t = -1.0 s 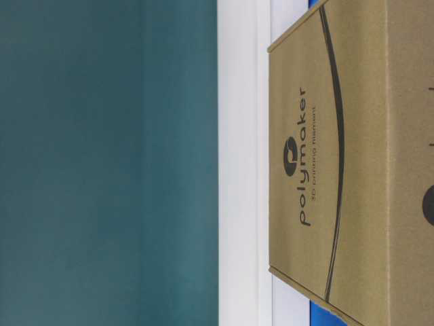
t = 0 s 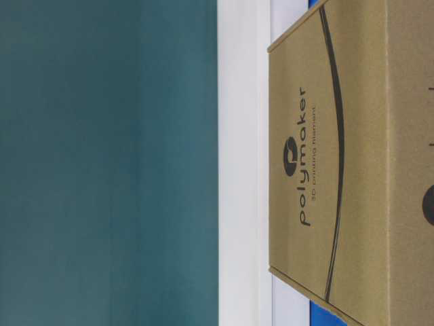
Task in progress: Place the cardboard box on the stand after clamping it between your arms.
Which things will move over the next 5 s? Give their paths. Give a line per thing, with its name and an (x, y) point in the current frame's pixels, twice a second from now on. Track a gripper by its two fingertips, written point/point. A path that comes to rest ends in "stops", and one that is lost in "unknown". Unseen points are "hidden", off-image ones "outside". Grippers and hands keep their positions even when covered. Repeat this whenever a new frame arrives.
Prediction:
brown Polymaker cardboard box: (372, 162) (372, 162) (372, 162) (368, 164) (348, 163) (183, 159) (164, 166) (189, 160) (184, 155) (190, 152) (194, 150)
left gripper: outside outside (326, 317)/(340, 322) (323, 295)/(338, 307) (294, 291)/(312, 306) (140, 301)/(157, 316) (133, 299)/(150, 315) (159, 279)/(176, 294) (165, 266)/(181, 280) (172, 255)/(186, 264) (178, 249)/(190, 257)
right gripper: outside outside outside (327, 24)/(342, 12) (306, 21)/(323, 8) (164, 22)/(181, 7) (142, 37)/(158, 20) (176, 43)/(191, 28) (183, 54)/(199, 31) (186, 60)/(201, 41) (190, 67)/(203, 49)

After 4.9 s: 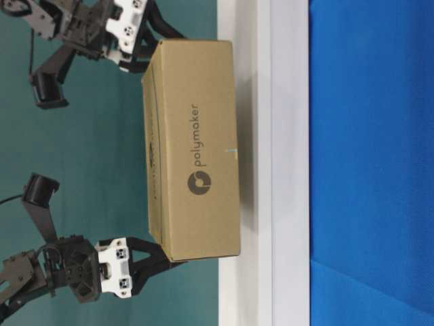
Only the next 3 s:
brown Polymaker cardboard box: (192, 149) (201, 151) (209, 151) (214, 153) stops
left gripper: (176, 250)/(189, 258) (183, 247)/(195, 254) (190, 244)/(201, 250) (193, 245)/(203, 250) (194, 246)/(203, 250) (187, 275)/(194, 279) (181, 304)/(186, 308)
right gripper: (188, 67)/(201, 48) (198, 70)/(210, 52) (209, 73)/(219, 57) (213, 74)/(224, 59) (214, 68)/(223, 56) (208, 47)/(216, 37) (203, 30)/(208, 20)

